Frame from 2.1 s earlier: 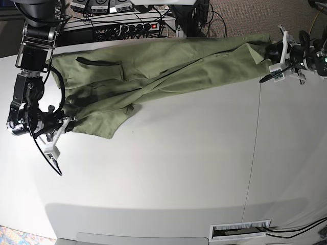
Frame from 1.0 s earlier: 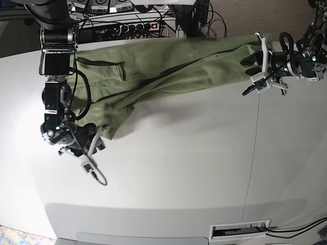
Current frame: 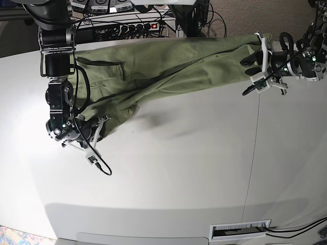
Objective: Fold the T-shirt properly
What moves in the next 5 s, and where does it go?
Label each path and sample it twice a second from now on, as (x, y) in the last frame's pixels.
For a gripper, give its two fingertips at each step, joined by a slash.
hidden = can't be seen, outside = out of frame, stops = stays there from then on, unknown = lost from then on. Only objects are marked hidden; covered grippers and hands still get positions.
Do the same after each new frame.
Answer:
olive green T-shirt: (145, 76) (145, 76) (145, 76) (145, 76) (145, 76) (145, 75) (145, 75) (147, 72) (150, 67) (152, 61) (153, 60)
robot's right gripper: (98, 131)/(98, 131) (96, 135)/(95, 135) (100, 137)/(89, 143) (98, 128)/(87, 134) (101, 125)/(94, 128) (98, 123)/(98, 123) (99, 122)/(98, 123) (92, 111)/(92, 111) (93, 87)/(92, 87) (80, 85)/(79, 85) (85, 64)/(85, 64)

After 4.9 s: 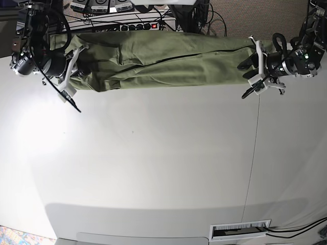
olive green T-shirt: (153, 60) (153, 60) (153, 61) (153, 65) (150, 68) (148, 77) (150, 83) (151, 89) stops
robot's left gripper: (242, 77)/(238, 70) (242, 77)/(238, 70) (242, 77)/(238, 70) (242, 78)/(240, 75) (242, 75)/(242, 75) (237, 91)/(237, 91) (247, 109)/(247, 109) stops
robot's right gripper: (86, 67)/(86, 68) (86, 63)/(80, 68) (78, 61)/(78, 61) (75, 71)/(74, 71) (72, 75)/(71, 76) (67, 92)/(66, 92) (73, 102)/(73, 102) (87, 99)/(86, 99) (84, 84)/(84, 84) (74, 69)/(73, 70) (92, 72)/(85, 78)

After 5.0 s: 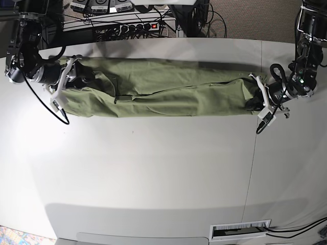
olive green T-shirt: (151, 88) (150, 88) (150, 89) (151, 91) (151, 91) (151, 91) (151, 91) (151, 91) (150, 91) (139, 91) (130, 91)
robot's left gripper: (247, 109)/(247, 109) (247, 109)/(246, 109) (246, 110)/(246, 109) (253, 112)/(247, 106) (267, 112)/(260, 107) (276, 106)/(269, 103) (268, 102)/(261, 100) (255, 96)/(248, 95) (250, 96)/(248, 96) (221, 102)/(220, 101) (187, 106)/(187, 105)
robot's right gripper: (92, 72)/(85, 78) (119, 87)/(119, 88) (125, 90)/(125, 90) (123, 90)/(123, 90) (124, 90)/(123, 90) (123, 90)/(123, 90) (123, 90)/(123, 90) (123, 89)/(123, 90) (123, 89)/(123, 89) (124, 89)/(123, 89) (126, 88)/(126, 89)

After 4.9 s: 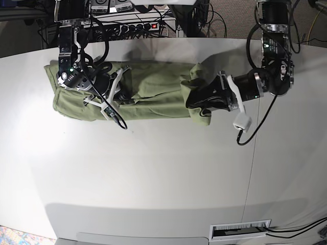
olive green T-shirt: (131, 91) (127, 91) (122, 91) (122, 90) (119, 87) (118, 88) (126, 92) (128, 93) (130, 94) (130, 94) (133, 94)
robot's left gripper: (193, 105)/(192, 104) (174, 109)/(173, 108) (150, 101)/(146, 97) (160, 95)/(158, 93) (173, 96)/(173, 96) (171, 99)/(171, 99) (184, 104)/(184, 104) (190, 106)/(190, 106) stops
robot's right gripper: (126, 88)/(126, 89) (126, 88)/(126, 89) (126, 89)/(126, 90) (125, 89)/(125, 90) (102, 94)/(102, 95) (57, 83)/(51, 86) (42, 82)/(36, 84) (60, 87)/(52, 89) (63, 87)/(55, 87) (68, 88)/(61, 87) (90, 90)/(83, 91)

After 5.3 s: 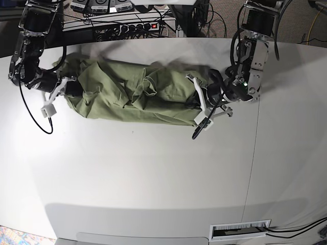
olive green T-shirt: (134, 94) (121, 95) (122, 90) (128, 90) (137, 93) (142, 95) (145, 96) (154, 94) (167, 90) (179, 87) (183, 86)
robot's left gripper: (189, 104)/(188, 104) (172, 97)/(172, 97) (148, 85)/(148, 85) (147, 85)/(147, 85) (151, 87)/(151, 87) (164, 97)/(162, 95) (159, 97)/(157, 95) (189, 118)/(187, 116) (208, 104)/(206, 103) (212, 101)/(210, 99) (212, 86)/(210, 85)
robot's right gripper: (83, 85)/(82, 85) (67, 101)/(66, 101) (94, 103)/(93, 103) (137, 97)/(136, 98) (148, 91)/(147, 92) (147, 94)/(145, 95) (148, 95)/(146, 96) (160, 95)/(159, 96) (186, 93)/(185, 95) (184, 97)/(182, 98) (186, 96)/(185, 97)

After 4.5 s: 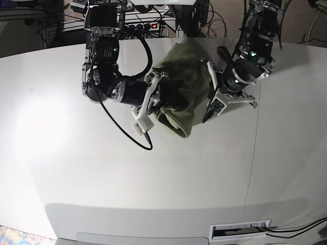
olive green T-shirt: (178, 87) (182, 86) (186, 85) (190, 83) (192, 82) (190, 83) (186, 84) (189, 85) (198, 91) (206, 94) (208, 94)
robot's left gripper: (211, 100)/(209, 98) (212, 87)/(210, 86) (207, 81)/(206, 80) (206, 82)/(205, 81) (207, 82)/(206, 81) (208, 83)/(207, 82) (209, 84)/(208, 83) (209, 84)/(208, 83) (231, 100)/(230, 99) (253, 114)/(252, 113) (229, 107)/(227, 106)
robot's right gripper: (184, 97)/(182, 98) (186, 96)/(185, 97) (196, 89)/(195, 90) (204, 77)/(203, 78) (215, 76)/(214, 82) (186, 88)/(183, 93) (186, 81)/(183, 86) (205, 62)/(202, 73) (189, 84)/(186, 95) (180, 99)/(175, 108) (170, 123)/(170, 123)

